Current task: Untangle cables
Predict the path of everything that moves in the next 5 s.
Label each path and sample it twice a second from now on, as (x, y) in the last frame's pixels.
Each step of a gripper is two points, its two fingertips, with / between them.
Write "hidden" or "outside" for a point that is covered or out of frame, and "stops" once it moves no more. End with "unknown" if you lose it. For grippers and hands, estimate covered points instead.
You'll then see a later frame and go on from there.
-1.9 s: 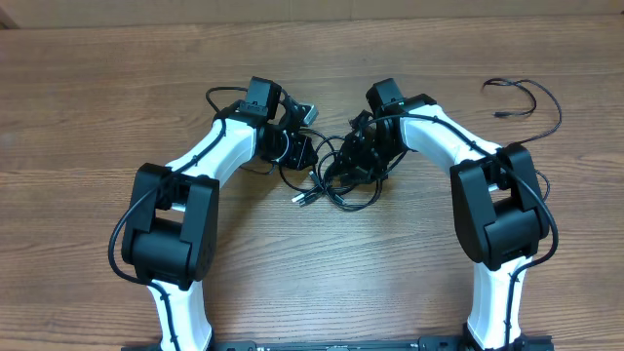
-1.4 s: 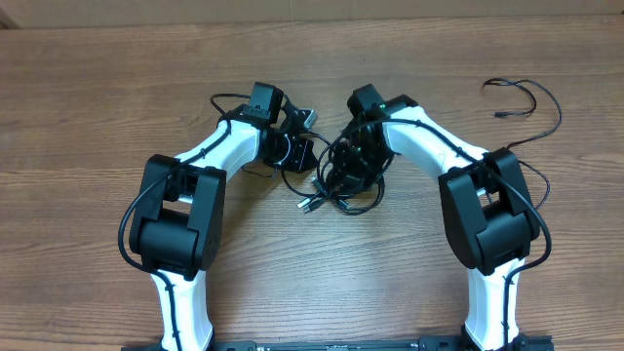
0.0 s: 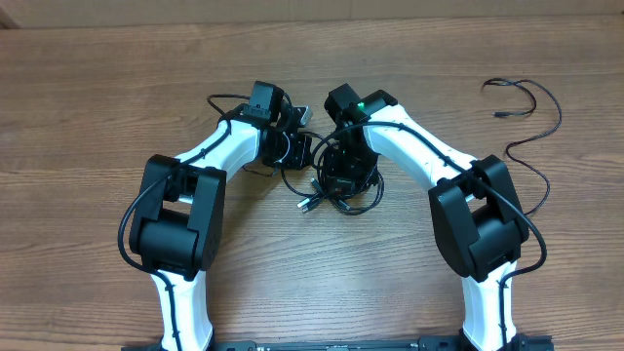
robot's left gripper: (311, 160)/(311, 160) (311, 160)/(311, 160) (311, 160)/(311, 160) (311, 160)/(311, 160) (311, 160)/(311, 160) (298, 159)/(299, 159) (291, 163)/(296, 163) (296, 182)/(310, 184) (307, 182)/(308, 182) (315, 185)/(315, 185) (321, 180)/(322, 180)
robot's right gripper: (332, 192)/(342, 193) (336, 191)/(345, 192) (340, 193)/(350, 194) (330, 189)/(340, 190) (320, 177)/(330, 178) (322, 171)/(332, 174) (355, 150)/(372, 157) (364, 160)/(384, 166) (354, 166)/(374, 171) (331, 169)/(347, 175) (323, 161)/(338, 170)

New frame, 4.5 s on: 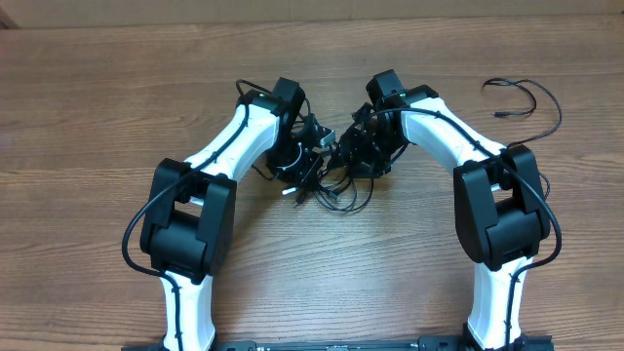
tangled black cable bundle: (332, 176) (335, 172) (335, 170) (336, 164) (336, 162) (330, 155) (324, 156) (320, 162) (303, 172) (287, 176) (287, 176)
robot's left gripper: (315, 185)/(315, 185) (321, 180)/(322, 180) (320, 178)/(320, 178) (321, 173)/(321, 173) (320, 174)/(320, 174) (307, 159)/(309, 160) (295, 144)/(302, 143) (335, 178)/(336, 178) (270, 205)/(270, 205) (240, 175)/(240, 175) (243, 194)/(243, 194)
robot's right gripper: (331, 169)/(347, 175) (323, 161)/(338, 170) (324, 160)/(339, 170) (329, 136)/(343, 151) (330, 133)/(344, 153) (356, 109)/(370, 137) (369, 141)/(402, 163) (386, 141)/(423, 159) (387, 141)/(424, 159) (363, 149)/(398, 166) (343, 148)/(347, 149)

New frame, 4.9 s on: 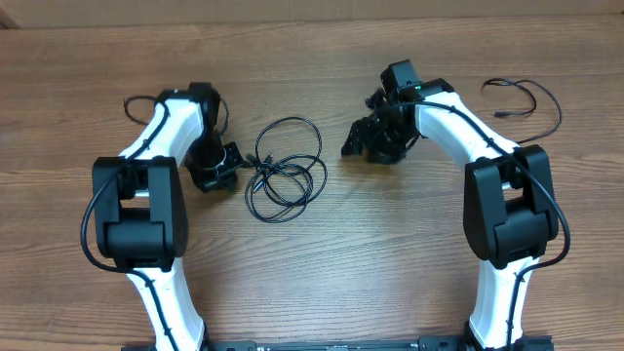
tangled black cable bundle: (287, 176) (291, 175) (286, 178) (283, 183) (280, 188) (279, 191) (279, 192) (279, 193) (281, 195) (285, 193) (287, 197)
robot's left gripper: (236, 192)/(236, 192) (259, 196)/(259, 196) (262, 164)/(262, 164) (253, 147)/(253, 147) (253, 189)/(253, 189) (254, 192)/(255, 191) (254, 192)/(256, 190) (255, 191)/(256, 191) (252, 177)/(255, 176) (271, 161)/(275, 161) (276, 167)/(279, 167)
robot's right gripper: (345, 152)/(362, 156) (311, 158)/(312, 158) (318, 196)/(319, 196) (296, 222)/(300, 221) (282, 183)/(296, 178) (275, 172)/(282, 168) (279, 172)/(285, 169) (283, 171)/(283, 171) (282, 174)/(282, 174) (284, 171)/(284, 171) (287, 175)/(287, 175)

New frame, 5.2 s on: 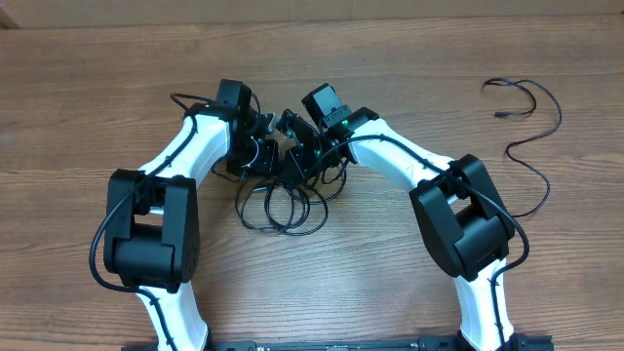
tangled black cable bundle: (288, 198) (288, 207) (289, 208) (289, 209) (291, 211) (296, 214) (297, 214) (300, 214) (304, 209) (306, 200) (301, 192)
robot's left gripper: (273, 172)/(276, 172) (268, 182)/(276, 182) (267, 183)/(277, 183) (265, 186)/(277, 185) (265, 188)/(278, 188) (265, 194)/(276, 192) (260, 184)/(271, 184) (269, 204)/(280, 204) (277, 201)/(277, 201) (274, 196)/(274, 196) (267, 189)/(268, 189)
robot's right gripper: (282, 176)/(282, 176) (290, 173)/(292, 172) (287, 191)/(291, 188) (290, 189)/(293, 187) (291, 188)/(294, 187) (291, 189)/(295, 187) (291, 189)/(294, 187) (292, 190)/(296, 188) (294, 187)/(295, 186) (292, 180)/(293, 180) (291, 172)/(291, 172)

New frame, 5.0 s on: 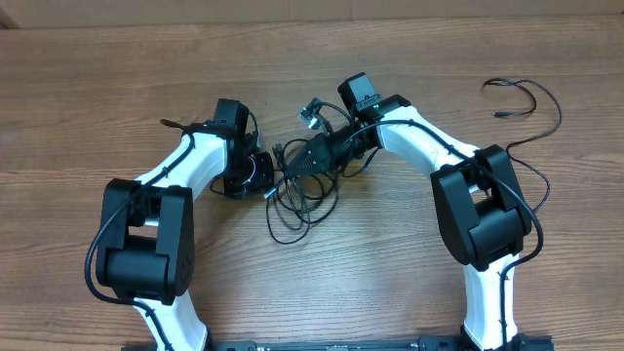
tangled black cable bundle: (300, 191) (296, 184) (286, 186) (289, 188) (296, 189) (296, 187) (295, 186) (288, 189) (281, 195) stops
robot's left gripper: (267, 189)/(267, 189) (254, 187)/(255, 186) (234, 151)/(247, 148) (264, 162)/(271, 162) (276, 168)/(283, 170) (282, 156)/(289, 158) (287, 151)/(293, 151) (274, 161)/(283, 158) (235, 167)/(247, 163) (243, 182)/(257, 177) (249, 193)/(260, 190)
robot's right gripper: (290, 172)/(290, 172) (294, 170)/(294, 170) (293, 170)/(293, 170) (292, 169)/(292, 169) (292, 169)/(292, 169) (292, 166)/(292, 166) (292, 165)/(292, 165) (293, 168)/(293, 168) (287, 171)/(287, 171) (285, 174)/(287, 174) (273, 189)/(279, 186)

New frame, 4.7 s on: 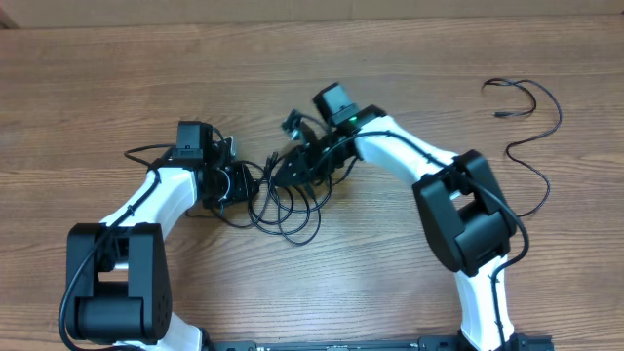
tangled black cable bundle: (282, 198) (282, 197) (283, 197) (283, 195) (283, 195) (283, 196) (283, 189) (280, 184) (255, 162) (241, 163) (239, 165)
robot's left gripper: (245, 193)/(257, 189) (253, 189)/(263, 186) (257, 189)/(257, 189) (257, 189)/(257, 189) (257, 189)/(257, 189) (256, 189)/(256, 189) (253, 189)/(254, 189) (248, 190)/(248, 190) (202, 196)/(202, 195) (188, 200)/(188, 200) (193, 207)/(197, 204)
robot's right gripper: (277, 183)/(282, 181) (272, 184)/(279, 181) (269, 180)/(279, 176) (263, 177)/(273, 174) (265, 176)/(272, 174) (267, 176)/(267, 176) (286, 167)/(286, 167) (282, 169)/(282, 169) (297, 162)/(297, 162) (302, 161)/(302, 161) (300, 166)/(306, 166)

